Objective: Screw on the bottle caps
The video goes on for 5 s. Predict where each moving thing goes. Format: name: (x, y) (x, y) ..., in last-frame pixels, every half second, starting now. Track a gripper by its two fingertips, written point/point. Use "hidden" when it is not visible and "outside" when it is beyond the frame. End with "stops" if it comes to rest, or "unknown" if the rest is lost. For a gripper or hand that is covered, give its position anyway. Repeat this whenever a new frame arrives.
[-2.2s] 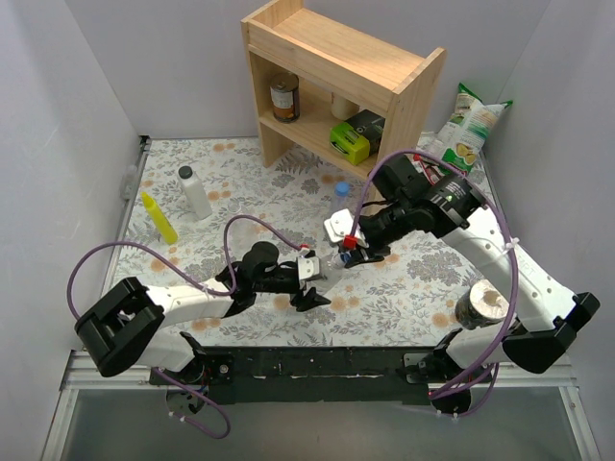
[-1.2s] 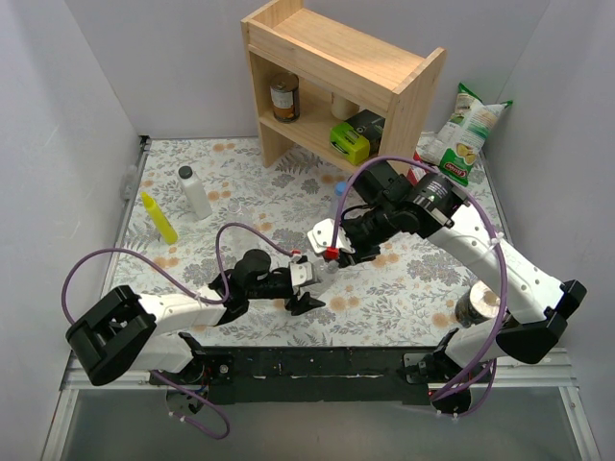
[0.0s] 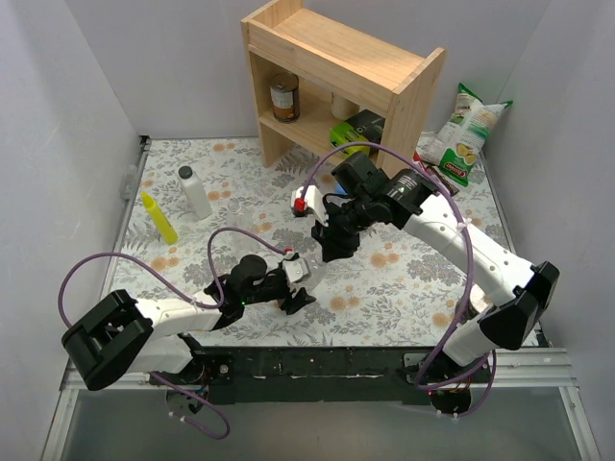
clear plastic bottle: (307, 276) (304, 274) (304, 275) (306, 269) (308, 264) (308, 262) (305, 256) (302, 253) (304, 253) (308, 248) (310, 243)
blue and white bottle cap: hidden hidden hidden hidden (325, 239) (325, 238) (319, 232) (315, 228) (319, 228) (325, 224) (330, 221)
robot's left gripper: (310, 279)/(317, 297) (305, 282)/(313, 299) (308, 282)/(316, 299) (311, 280)/(318, 297) (316, 276)/(321, 295) (315, 275)/(321, 292) (314, 273)/(319, 290) (308, 262)/(315, 279) (311, 265)/(317, 282) (313, 264)/(318, 281) (313, 257)/(318, 274)
robot's right gripper: (323, 259)/(323, 249) (316, 254)/(319, 246) (310, 256)/(316, 238) (318, 258)/(321, 225) (321, 253)/(321, 216) (324, 265)/(320, 228) (326, 269)/(322, 235) (338, 276)/(336, 247) (320, 253)/(317, 216) (320, 258)/(317, 222) (327, 252)/(326, 216)

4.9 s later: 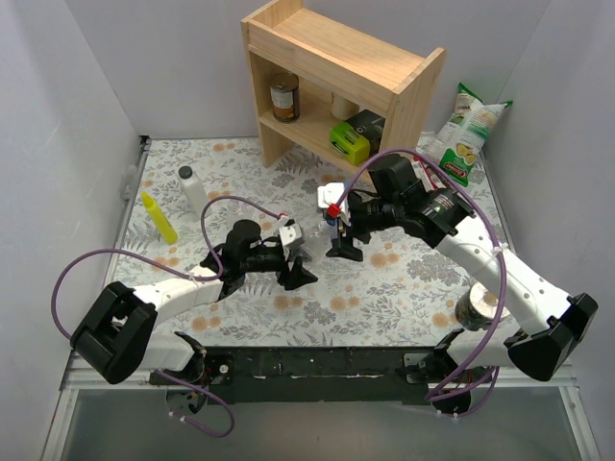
clear plastic bottle: (309, 244) (310, 237) (306, 240) (306, 239) (306, 235) (306, 232) (309, 228) (308, 224) (302, 213) (305, 221) (307, 229)
blue and white bottle cap: (330, 222) (332, 216) (328, 221) (327, 219) (325, 213) (325, 210) (328, 207) (325, 203) (317, 189) (321, 197) (326, 205)
robot's left gripper: (312, 259)/(317, 276) (310, 252)/(315, 269) (306, 248)/(311, 267) (307, 253)/(311, 271) (308, 251)/(314, 267) (306, 253)/(311, 270) (310, 242)/(315, 260) (312, 240)/(317, 257) (304, 233)/(311, 249) (305, 246)/(310, 263) (307, 244)/(312, 261)
robot's right gripper: (326, 254)/(325, 218) (330, 249)/(333, 214) (338, 248)/(339, 211) (329, 250)/(328, 214) (333, 254)/(331, 217) (334, 238)/(337, 200) (323, 238)/(323, 199) (326, 237)/(327, 198) (338, 250)/(340, 212) (319, 234)/(321, 195) (320, 240)/(321, 202)

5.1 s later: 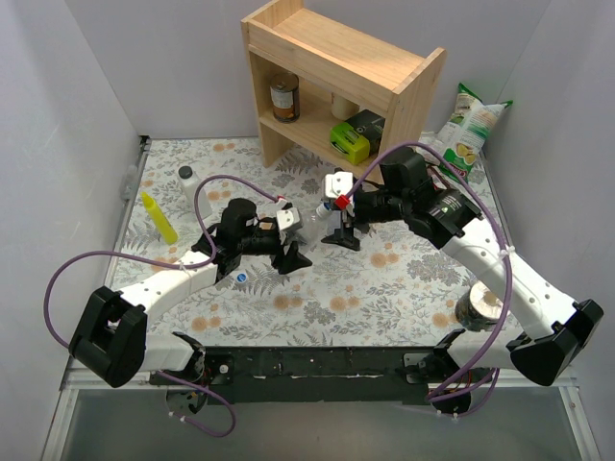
blue and white bottle cap: (327, 206) (320, 198) (320, 200) (326, 206) (325, 201) (325, 206) (329, 226) (328, 230) (326, 227) (326, 218) (333, 217)
robot's left gripper: (307, 244)/(312, 261) (300, 233)/(308, 249) (302, 238)/(307, 255) (305, 238)/(310, 256) (308, 237)/(313, 254) (299, 232)/(304, 249) (294, 243)/(296, 263) (295, 244)/(296, 264) (294, 244)/(296, 264) (292, 236)/(297, 255) (305, 220)/(310, 240)
robot's right gripper: (321, 240)/(321, 202) (329, 247)/(330, 212) (324, 231)/(328, 193) (317, 236)/(319, 199) (325, 237)/(328, 200) (341, 236)/(346, 205) (341, 242)/(335, 213) (336, 244)/(328, 222) (331, 238)/(328, 229) (330, 222)/(330, 216) (313, 209)/(313, 209)

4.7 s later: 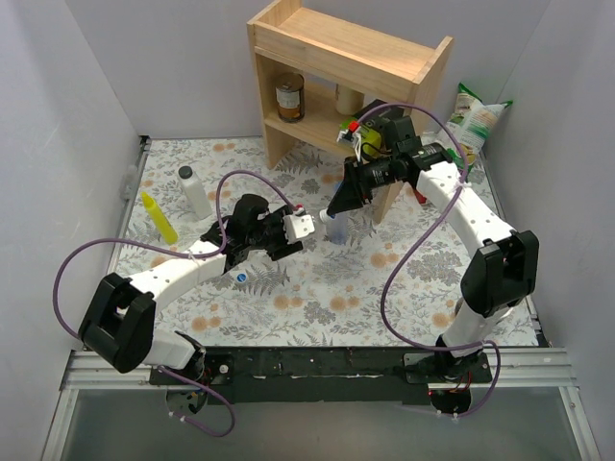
clear plastic bottle: (303, 229) (310, 232) (311, 236) (311, 239) (311, 239) (309, 231) (309, 228) (310, 225) (317, 230) (384, 249) (397, 229)
blue and white bottle cap: (327, 214) (338, 220) (342, 229) (341, 234) (342, 235) (336, 219) (330, 211) (329, 204) (334, 202) hidden hidden
robot's left gripper: (293, 227)/(298, 246) (303, 223)/(308, 243) (308, 231)/(310, 252) (307, 235)/(307, 256) (308, 236)/(308, 257) (302, 231)/(306, 251) (305, 230)/(311, 250) (310, 234)/(317, 253) (298, 229)/(312, 260) (287, 253)/(305, 277) (288, 259)/(309, 276)
robot's right gripper: (325, 211)/(326, 208) (317, 209)/(318, 208) (346, 212)/(346, 189) (345, 239)/(339, 220) (345, 242)/(340, 228) (335, 227)/(333, 214) (328, 214)/(330, 202) (322, 213)/(324, 204) (328, 209)/(330, 200) (388, 231)/(391, 223) (402, 214)/(407, 206)

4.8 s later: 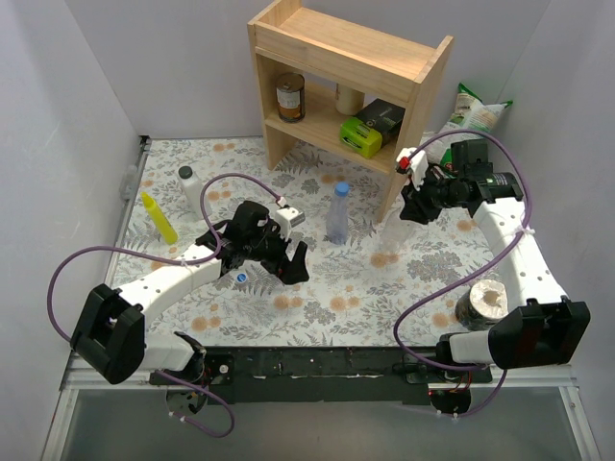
clear plastic bottle: hidden hidden hidden hidden (241, 229) (241, 229) (241, 229) (254, 211) (256, 199) stops
robot's left gripper: (288, 260)/(309, 277) (290, 258)/(310, 275) (291, 257)/(311, 274) (303, 205)/(322, 228) (170, 108)/(210, 115) (131, 155)/(172, 152) (143, 173)/(182, 172) (184, 184)/(216, 197) (243, 191)/(264, 216) (255, 196)/(271, 220) (258, 197)/(274, 225)
robot's right gripper: (401, 215)/(406, 206) (404, 213)/(410, 205) (401, 216)/(415, 201) (394, 178)/(417, 153) (282, 200)/(292, 167) (228, 211)/(236, 181) (221, 213)/(227, 194) (234, 194)/(236, 185) (243, 163)/(246, 153) (244, 169)/(246, 160) (245, 168)/(248, 159)

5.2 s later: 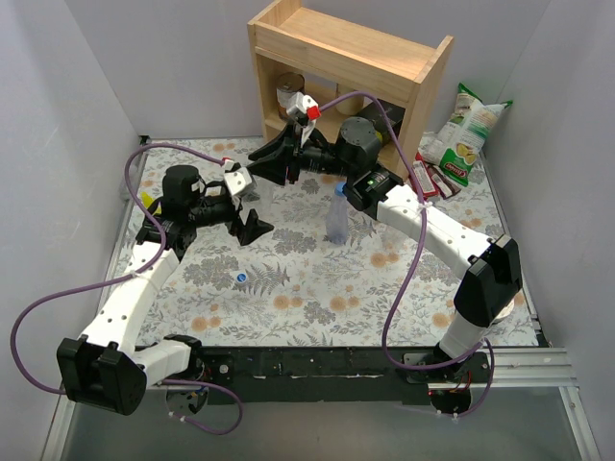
clear plastic bottle: (260, 196) (262, 196) (250, 177) (226, 148) (215, 157) (207, 163) (198, 164) (198, 164) (207, 170) (223, 180) (238, 196)
blue and white bottle cap: (241, 278) (241, 278) (241, 278) (241, 278) (241, 278) hidden hidden hidden hidden hidden (300, 239)
robot's left gripper: (260, 198)/(274, 226) (263, 203)/(271, 218) (262, 211)/(272, 224) (226, 152)/(244, 160) (221, 179)/(238, 188) (221, 187)/(238, 195) (204, 183)/(222, 188) (202, 183)/(221, 188) (205, 184)/(224, 190) (216, 191)/(233, 198) (257, 226)/(267, 239)
robot's right gripper: (245, 166)/(248, 157) (246, 165)/(249, 156) (284, 125)/(296, 99) (269, 221)/(268, 199) (242, 271)/(236, 250) (241, 280)/(235, 263) (244, 284)/(239, 270) (244, 284)/(240, 273) (241, 285)/(238, 274) (258, 290)/(255, 281) (306, 241)/(303, 228)

